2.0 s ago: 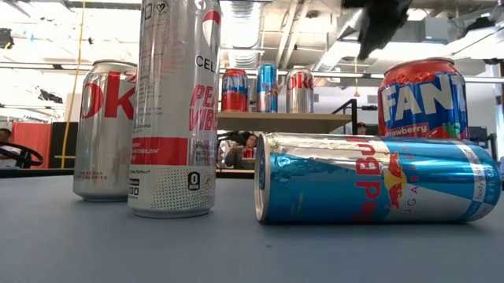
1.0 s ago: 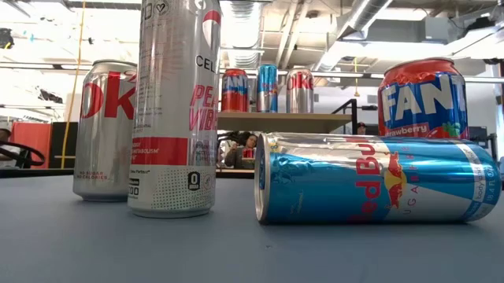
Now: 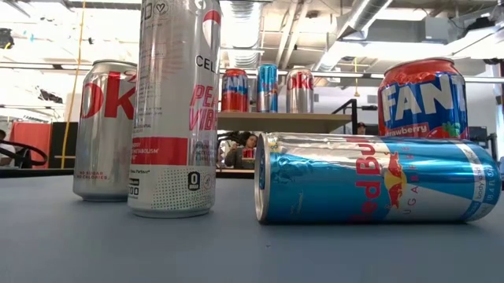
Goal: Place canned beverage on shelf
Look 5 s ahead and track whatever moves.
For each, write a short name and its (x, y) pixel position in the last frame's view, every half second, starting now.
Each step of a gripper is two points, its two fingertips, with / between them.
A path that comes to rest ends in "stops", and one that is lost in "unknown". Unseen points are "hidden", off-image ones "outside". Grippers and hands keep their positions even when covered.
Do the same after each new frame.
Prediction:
white Celsius can: (175, 98) (175, 98) (175, 98) (175, 98) (176, 98) (173, 96) (149, 49) hidden hidden hidden hidden
robot's left gripper: outside outside outside (224, 7)/outside (221, 39)/outside (216, 33)/outside outside outside outside outside outside

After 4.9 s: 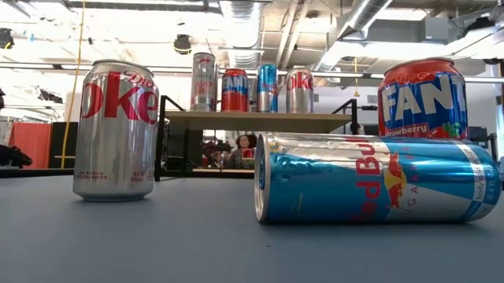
white Celsius can: hidden hidden (123, 0) (128, 0) (144, 0) (152, 0) (164, 3) (167, 4) (168, 3) (163, 0) (161, 0)

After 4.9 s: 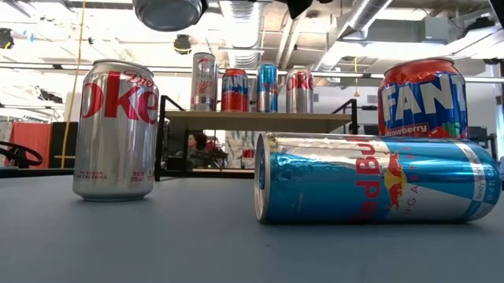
white Celsius can: (161, 0) (162, 2) (169, 10) (185, 24) (201, 38) (206, 63) (210, 74) stops
robot's right gripper: outside outside outside/(159, 13) (177, 10)/(180, 24) (201, 29)/(205, 39) (200, 55)/(207, 62) (202, 66)/(211, 74) (201, 68)/(212, 77) (202, 73)/(213, 85) (206, 79)/(219, 89) (209, 90)/(224, 98)

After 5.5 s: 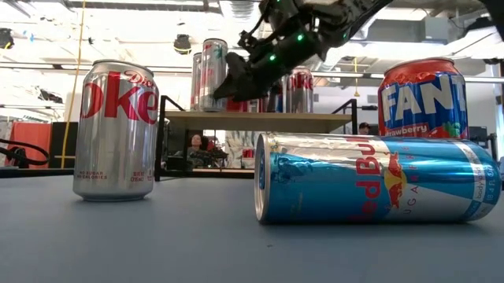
robot's right gripper: (218, 95)/(234, 99) (238, 70)/(246, 69) (237, 60)/(237, 60) (230, 53)/(230, 53) (237, 43)/(237, 43) (231, 58)/(231, 58) (227, 57)/(227, 57) (226, 52)/(226, 52) (225, 56)/(225, 56) stops

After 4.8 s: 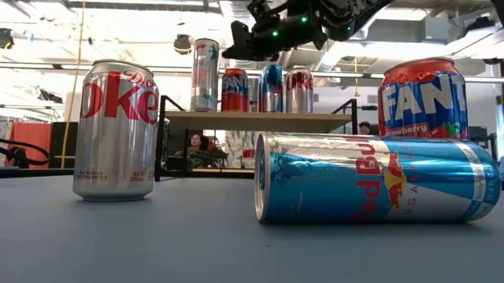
robot's right gripper: (226, 55)/(226, 55) (223, 58)/(223, 58) (223, 58)/(223, 58) (219, 58)/(219, 58) (219, 57)/(219, 57) (274, 47)/(274, 47) (302, 72)/(302, 72) (301, 81)/(301, 81) (286, 43)/(286, 43) (279, 62)/(279, 62) (275, 62)/(275, 62)

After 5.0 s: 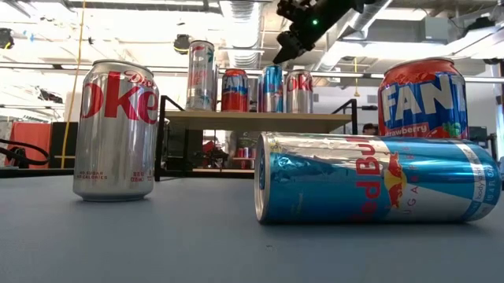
robot's right gripper: (275, 62)/(275, 62) (279, 60)/(279, 60) (286, 68)/(286, 68) (284, 72)/(284, 72) (282, 71)/(282, 71) (304, 33)/(304, 33) outside (428, 36)/(396, 65) (423, 52)/(393, 84) (431, 104)/(398, 121) (430, 104)/(404, 116)

